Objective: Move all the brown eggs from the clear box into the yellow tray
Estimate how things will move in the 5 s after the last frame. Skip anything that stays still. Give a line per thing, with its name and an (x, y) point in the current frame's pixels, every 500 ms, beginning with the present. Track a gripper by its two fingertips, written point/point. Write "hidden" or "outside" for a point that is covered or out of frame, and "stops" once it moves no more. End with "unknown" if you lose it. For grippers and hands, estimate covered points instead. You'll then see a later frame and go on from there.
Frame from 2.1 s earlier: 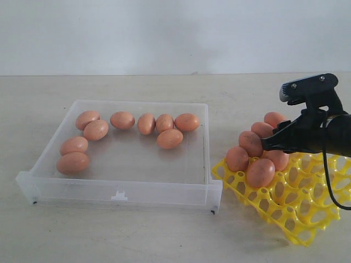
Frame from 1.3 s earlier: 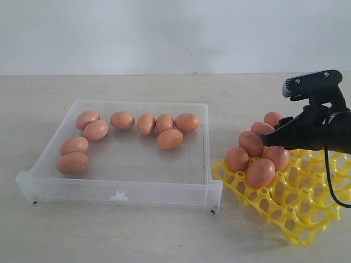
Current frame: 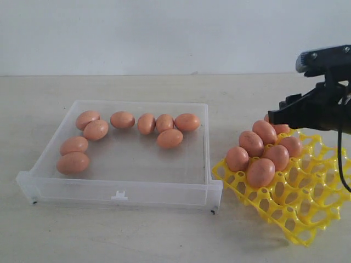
robot's right gripper: (280, 114)/(308, 108) (152, 85)/(177, 71) (115, 125)/(127, 103) (157, 143)/(169, 121) (141, 134)/(163, 120) (156, 119)/(181, 126) (153, 134)/(175, 145) (152, 124)/(174, 135) (158, 124)/(180, 133) (157, 121)/(179, 130) (160, 133)/(183, 141)

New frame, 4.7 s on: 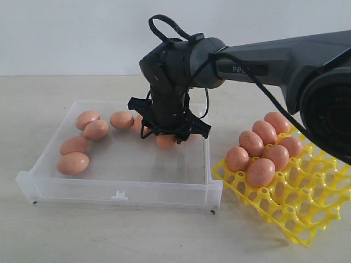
brown egg: (166, 138) (171, 139) (172, 139) (166, 111) (164, 87) (240, 83) hidden hidden hidden hidden hidden
robot's right gripper: (158, 130)/(181, 139) (161, 134)/(184, 141) (161, 136)/(182, 135) (159, 141)/(180, 135) (145, 81)/(168, 72) (216, 75)/(241, 68) (288, 112)/(316, 108) (303, 102)/(332, 99) (288, 111)/(314, 109) (283, 112)/(308, 109) (292, 117)/(317, 114)

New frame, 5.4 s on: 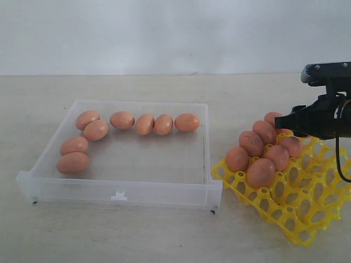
brown egg: (305, 128) (299, 127) (300, 128) (300, 128) (301, 129) (302, 129) (301, 133) stops
robot's right gripper: (288, 121)/(313, 119) (283, 121)/(307, 119) (284, 124)/(307, 121) (286, 122)/(310, 119) (286, 122)/(310, 119) (287, 123)/(310, 122) (287, 128)/(313, 126) (284, 120)/(319, 119) (243, 55)/(243, 55) (110, 97)/(119, 89) (87, 160)/(95, 131)

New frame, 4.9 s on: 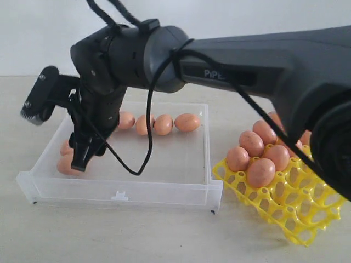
robot's right gripper: (87, 150)/(98, 122) (57, 146)/(62, 114) (48, 154)/(52, 123) (66, 169)/(70, 139) (66, 170)/(70, 140) (67, 176)/(72, 146) (66, 176)/(72, 150) (64, 175)/(70, 149) (68, 180)/(75, 154) (60, 170)/(70, 147) (50, 125)/(68, 103)

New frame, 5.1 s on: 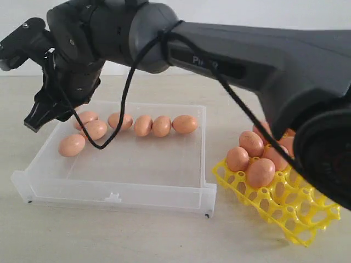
brown egg: hidden hidden (303, 127) (298, 154) (292, 177) (289, 186) (289, 162) (303, 120) (298, 141) (292, 162) (291, 167)
robot's right gripper: (54, 116)/(73, 96) (186, 68)/(213, 57) (285, 126)/(314, 115) (287, 160)/(316, 152) (281, 184)/(309, 176) (276, 203)/(303, 197) (268, 164)/(297, 171) (292, 120)/(323, 111) (256, 151)/(283, 142) (276, 166)/(304, 163) (277, 172)/(305, 170)

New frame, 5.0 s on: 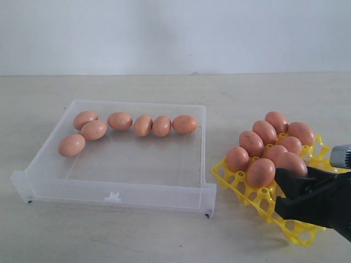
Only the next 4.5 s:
brown egg: (291, 167) (291, 179) (285, 184) (284, 183) (284, 182) (284, 183) (284, 185) (287, 187) (290, 190) (290, 190)
robot's right gripper: (277, 172)/(305, 170) (277, 183)/(304, 181) (272, 189)/(299, 185) (272, 191)/(299, 187) (271, 187)/(297, 185) (270, 188)/(297, 186) (270, 190)/(298, 189) (264, 192)/(300, 191) (285, 152)/(326, 152) (238, 119)/(277, 109)

